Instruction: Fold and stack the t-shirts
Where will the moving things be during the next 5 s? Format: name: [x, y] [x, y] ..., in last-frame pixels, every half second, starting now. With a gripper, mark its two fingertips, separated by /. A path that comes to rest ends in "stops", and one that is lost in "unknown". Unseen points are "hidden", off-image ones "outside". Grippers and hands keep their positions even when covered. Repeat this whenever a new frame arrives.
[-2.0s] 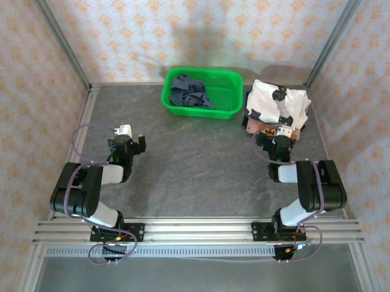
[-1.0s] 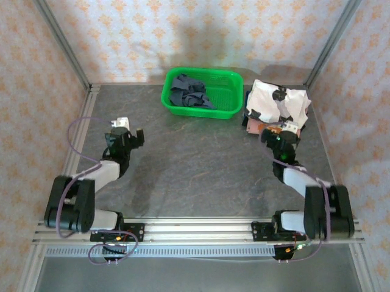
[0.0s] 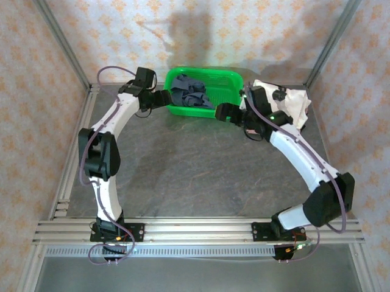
green plastic basket: [202, 92] [203, 93] [201, 100] [198, 118] [197, 122] [194, 124] [158, 120] [117, 120] [108, 120] stops
dark blue t-shirt: [190, 93] [190, 93] [188, 101] [183, 118] [182, 123] [182, 123] [196, 89] [228, 132] [231, 152] [229, 156] [229, 158]
robot's left gripper: [151, 105]/[167, 100] [156, 107]/[168, 103] [160, 112]/[163, 111] [153, 129]/[155, 128] [152, 134]/[154, 133] [151, 136]/[151, 136] [122, 140]/[122, 140] [101, 156]/[100, 154] [116, 152]/[118, 131] [113, 140]/[123, 118] [151, 136]/[159, 129]
robot's right gripper: [219, 113]/[239, 118] [206, 102]/[225, 107] [203, 106]/[222, 109] [189, 120]/[207, 121] [185, 127]/[195, 129] [185, 120]/[186, 120] [202, 36]/[202, 36] [241, 81]/[242, 82] [224, 116]/[225, 117] [209, 123]/[210, 123] [211, 133]/[211, 133]

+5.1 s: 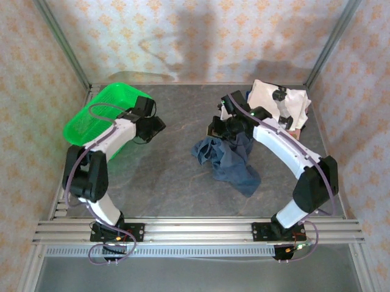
green plastic basket: [108, 120] [103, 119] [99, 117] stops
robot's left gripper: [153, 134]/[161, 127] [137, 128]/[146, 120] [147, 119]/[160, 109] [152, 155]/[166, 146] [161, 171]/[176, 166] [190, 182]/[201, 180] [193, 183]/[203, 180] [209, 176]/[211, 176] [215, 163]/[215, 163] [208, 163]/[208, 163] [204, 158]/[204, 158]
robot's right gripper: [209, 134]/[210, 134] [204, 143]/[205, 143] [202, 142]/[216, 145] [221, 157]/[236, 160] [217, 184]/[231, 185] [227, 173]/[243, 178] [232, 178]/[248, 183] [241, 185]/[257, 191] [244, 189]/[258, 195] [248, 181]/[255, 185] [252, 183]/[252, 183]

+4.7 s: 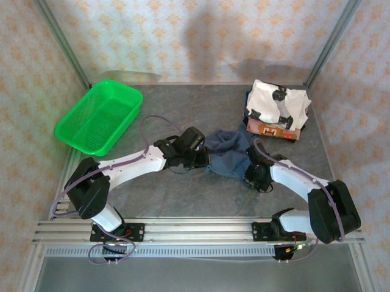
dark blue t-shirt: [230, 155] [230, 155] [229, 155] [225, 152] [208, 136] [201, 140] [197, 150] [194, 151] [192, 151] [188, 154] [185, 156]
robot's left gripper: [207, 162]/[207, 162] [202, 156]/[202, 156] [202, 156]/[202, 156] [192, 148]/[192, 148] [175, 115]/[175, 115] [171, 110]/[171, 110] [164, 167]/[164, 167] [148, 146]/[148, 146] [124, 142]/[140, 127] [121, 184]/[135, 166] [145, 199]/[159, 187]
robot's right gripper: [249, 182]/[253, 185] [251, 179]/[256, 182] [249, 185]/[257, 190] [256, 176]/[256, 176] [263, 121]/[263, 122] [262, 110]/[262, 110] [249, 168]/[249, 168] [197, 167]/[198, 167] [165, 174]/[165, 174] [154, 171]/[163, 177] [199, 146]/[212, 153]

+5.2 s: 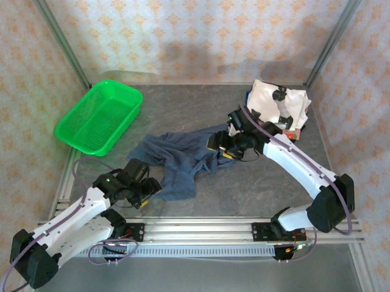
dark blue t-shirt: [185, 156] [185, 156] [186, 155] [187, 154] [191, 156] [196, 158] [198, 159] [199, 159] [199, 160] [196, 161] [194, 161]
robot's left gripper: [147, 199]/[159, 190] [153, 198]/[161, 191] [162, 188]/[164, 186] [143, 173]/[143, 173] [129, 178]/[129, 178] [123, 171]/[123, 171] [128, 164]/[128, 164] [133, 164]/[133, 164] [133, 163]/[133, 163] [133, 163]/[133, 163] [133, 167]/[133, 167]
robot's right gripper: [210, 147]/[223, 154] [238, 146]/[252, 153] [238, 152]/[248, 158] [245, 151]/[245, 151] [273, 151]/[273, 151] [266, 134]/[267, 134] [252, 129]/[262, 136] [253, 180]/[260, 186] [257, 176]/[258, 176] [253, 173]/[254, 173] [230, 160]/[239, 162]

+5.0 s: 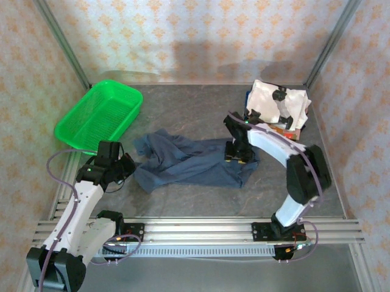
dark blue t-shirt: [194, 161] [192, 161] [191, 159] [191, 155] [195, 143] [198, 107] [197, 90] [199, 63] [199, 66] [193, 112] [190, 148]
robot's left gripper: [133, 167]/[133, 167] [135, 168]/[135, 168] [134, 169]/[134, 169] [134, 169]/[134, 169] [121, 130]/[121, 130] [94, 64]/[94, 64] [93, 38]/[93, 38] [103, 4]/[103, 4] outside [123, 119]/[123, 119] [122, 182]/[122, 182]
robot's right gripper: [230, 160]/[239, 161] [239, 170]/[248, 174] [235, 170]/[243, 175] [242, 171]/[242, 171] [271, 114]/[271, 114] [307, 61]/[307, 61] [304, 42]/[304, 42] [293, 11]/[293, 12] [312, 12]/[312, 12] [274, 136]/[274, 136] [273, 176]/[273, 176]

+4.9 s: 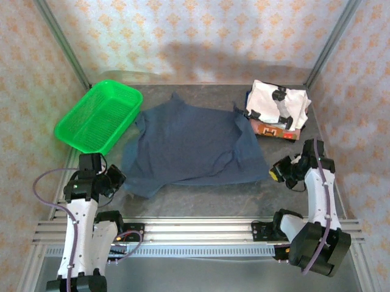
dark blue t-shirt: [190, 147] [191, 151] [190, 153] [190, 152] [185, 136] [180, 105] [175, 74] [182, 99] [188, 127] [188, 141] [189, 155]
robot's left gripper: [123, 179]/[123, 179] [117, 185]/[117, 185] [116, 188]/[116, 188] [115, 182]/[115, 182] [80, 115]/[80, 115] [86, 69]/[86, 69] [85, 3]/[85, 3] [90, 43]/[90, 43] [111, 160]/[111, 160] [105, 190]/[105, 190] [107, 193]/[107, 193]
robot's right gripper: [271, 173]/[271, 173] [275, 185]/[275, 185] [275, 188]/[275, 188] [274, 184]/[274, 184] [285, 124]/[285, 125] [280, 82]/[280, 82] [279, 28]/[279, 28] [274, 76]/[274, 76] [265, 164]/[265, 165] [268, 184]/[269, 184] [270, 190]/[270, 190]

